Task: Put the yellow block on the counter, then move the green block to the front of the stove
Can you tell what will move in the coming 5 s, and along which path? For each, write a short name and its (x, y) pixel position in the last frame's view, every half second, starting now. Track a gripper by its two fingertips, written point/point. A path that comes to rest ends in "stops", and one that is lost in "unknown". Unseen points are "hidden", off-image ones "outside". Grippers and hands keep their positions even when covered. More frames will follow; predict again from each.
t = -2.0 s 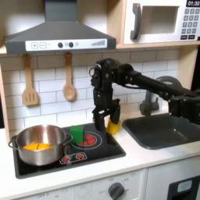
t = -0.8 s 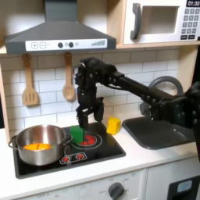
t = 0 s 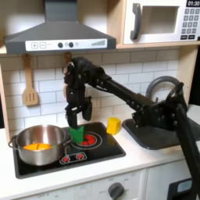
gripper: (73, 126)/(83, 120) (71, 131)/(81, 124) (77, 129)/(85, 123) (77, 129)/(84, 123) (77, 126)/(83, 120) (75, 126)/(81, 120) (75, 128)/(80, 122) (75, 129)/(81, 124) (76, 131)/(81, 125) (77, 134)/(82, 128) (77, 132)/(79, 129)

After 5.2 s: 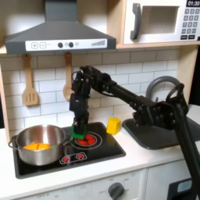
green block: (79, 131) (79, 130) (80, 127) (79, 127) (78, 130) (78, 131) (78, 133) (79, 134) (81, 135) (83, 135) (84, 135)
gripper: (77, 132)/(79, 129) (77, 132)/(79, 129) (77, 128)/(80, 124) (76, 127)/(79, 124) (75, 131)/(79, 128) (75, 130)/(80, 126) (74, 135)/(80, 132) (72, 135)/(79, 132) (75, 134)/(82, 131) (77, 135)/(84, 132) (78, 135)/(86, 132)

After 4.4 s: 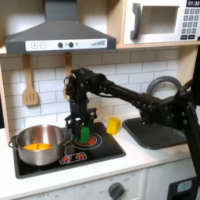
green block: (83, 135) (84, 135) (85, 137) (86, 140) (85, 142) (85, 142) (93, 138) (96, 141) (96, 142) (97, 142) (98, 143)
gripper: (77, 135)/(84, 132) (78, 136)/(85, 133) (79, 137)/(87, 134) (79, 141)/(87, 138) (78, 144)/(87, 141) (78, 144)/(86, 141) (87, 140)/(95, 137) (90, 143)/(98, 140) (91, 143)/(98, 140) (91, 144)/(99, 141) (88, 144)/(103, 140)

